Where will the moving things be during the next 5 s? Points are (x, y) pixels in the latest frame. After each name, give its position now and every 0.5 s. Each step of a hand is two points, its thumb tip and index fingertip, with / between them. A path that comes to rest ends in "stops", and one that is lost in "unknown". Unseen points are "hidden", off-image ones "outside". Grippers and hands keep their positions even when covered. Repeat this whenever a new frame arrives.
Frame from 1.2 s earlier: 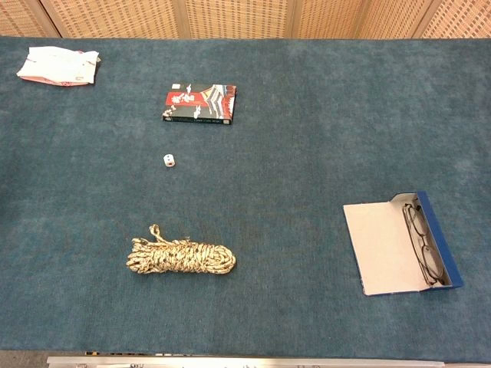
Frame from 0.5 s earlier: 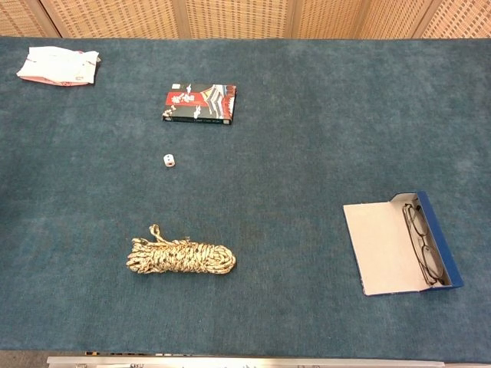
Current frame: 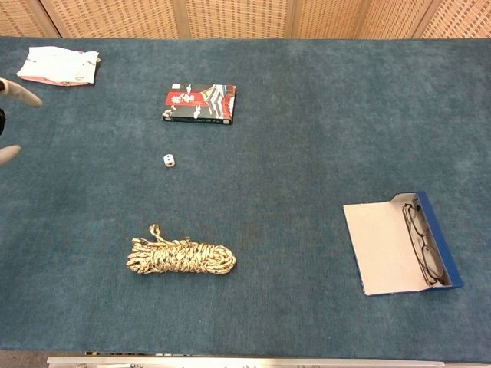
white robot hand: (18, 149)/(40, 103) (48, 120)/(90, 138) (95, 141)/(129, 155) (115, 153)/(146, 163) (125, 156)/(154, 167) (134, 154)/(161, 165) (141, 155)/(166, 166) (144, 157)/(169, 169) (147, 156)/(171, 169) (145, 151)/(169, 163) (143, 145)/(168, 157)

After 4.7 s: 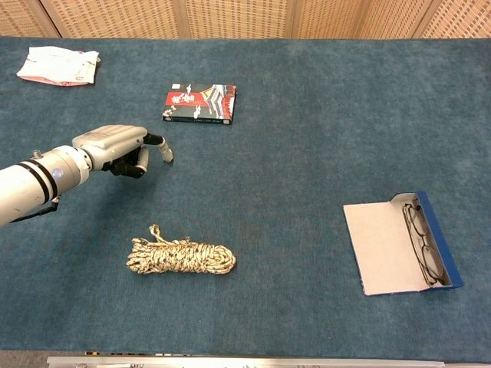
small white die: (168, 156) (166, 151) (167, 150) (168, 150) (168, 149) (167, 147) (166, 145) (167, 142) (167, 139) stops
white robot hand: (144, 149)/(169, 160) (143, 142)/(168, 154) (147, 146)/(172, 158) (148, 148)/(172, 159) (146, 146)/(169, 158) (143, 145)/(166, 155) (142, 142)/(165, 152) (143, 137)/(166, 147) (145, 133)/(167, 143) (147, 130)/(170, 140) (111, 127)/(137, 121)

